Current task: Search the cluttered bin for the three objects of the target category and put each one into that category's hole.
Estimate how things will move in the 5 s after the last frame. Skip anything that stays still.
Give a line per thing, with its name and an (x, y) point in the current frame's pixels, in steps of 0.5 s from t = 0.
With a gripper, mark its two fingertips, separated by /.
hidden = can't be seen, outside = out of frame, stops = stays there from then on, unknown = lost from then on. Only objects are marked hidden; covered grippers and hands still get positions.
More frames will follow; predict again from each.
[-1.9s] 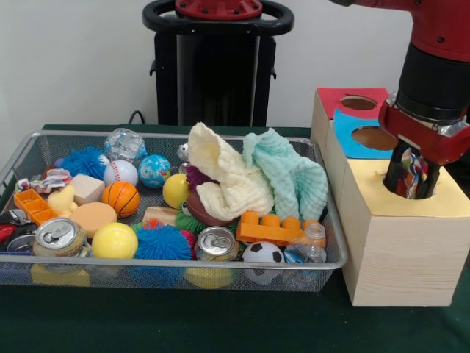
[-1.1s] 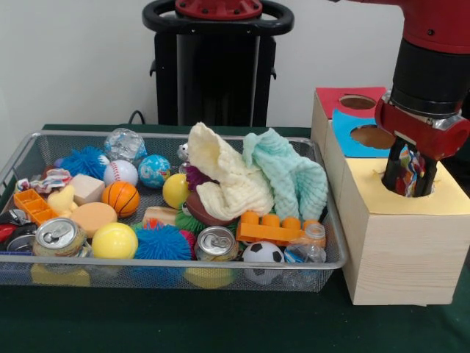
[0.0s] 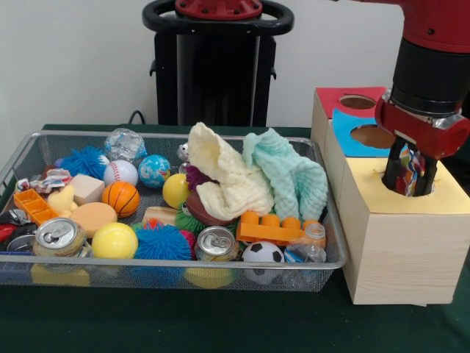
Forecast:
colorful crumpled wrapper: (410, 174) (410, 171) (410, 169) (410, 153) (410, 147) (410, 146) (410, 146) (410, 146) (410, 146) (409, 144) (408, 138)
wooden three-hole sorting box: (390, 201) (391, 200) (391, 200) (390, 190) (390, 186) (390, 186) (390, 186) (390, 186) (390, 186) (390, 185) (390, 182)
gripper: (409, 193)/(387, 180) (409, 192)/(388, 178) (409, 190)/(388, 177) (409, 183)/(388, 169) (408, 170)/(388, 157) (408, 170)/(387, 157) (408, 170)/(387, 157) (408, 170)/(387, 157) (408, 170)/(387, 157) (408, 168)/(387, 155) (407, 163)/(386, 151)

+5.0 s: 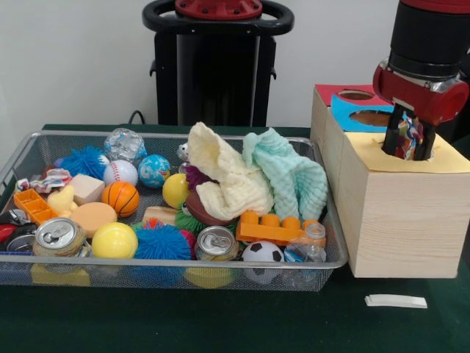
colorful crumpled wrapper: (408, 138) (408, 134) (408, 141) (407, 152) (406, 160) (406, 170) (407, 184) (409, 190) stops
wooden three-hole sorting box: (390, 182) (390, 179) (390, 183) (389, 190) (388, 193) (387, 199) (387, 207) (386, 212) stops
gripper: (407, 163)/(386, 150) (408, 158)/(386, 147) (408, 163)/(386, 152) (406, 179)/(385, 168) (405, 182)/(385, 171) (405, 188)/(384, 176) (405, 202)/(384, 190) (383, 198)/(383, 198) (380, 198)/(380, 198) (380, 197)/(380, 197) (376, 191)/(376, 191)

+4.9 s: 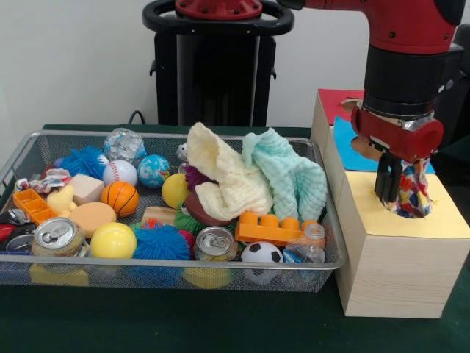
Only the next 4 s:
gripper: (378, 193)/(378, 193) (373, 173)/(373, 173) (373, 155)/(373, 155) (366, 148)/(366, 148) (355, 142)/(355, 142) (359, 131)/(359, 131) (378, 127)/(378, 127) (377, 119)/(377, 119) (360, 102)/(360, 102)

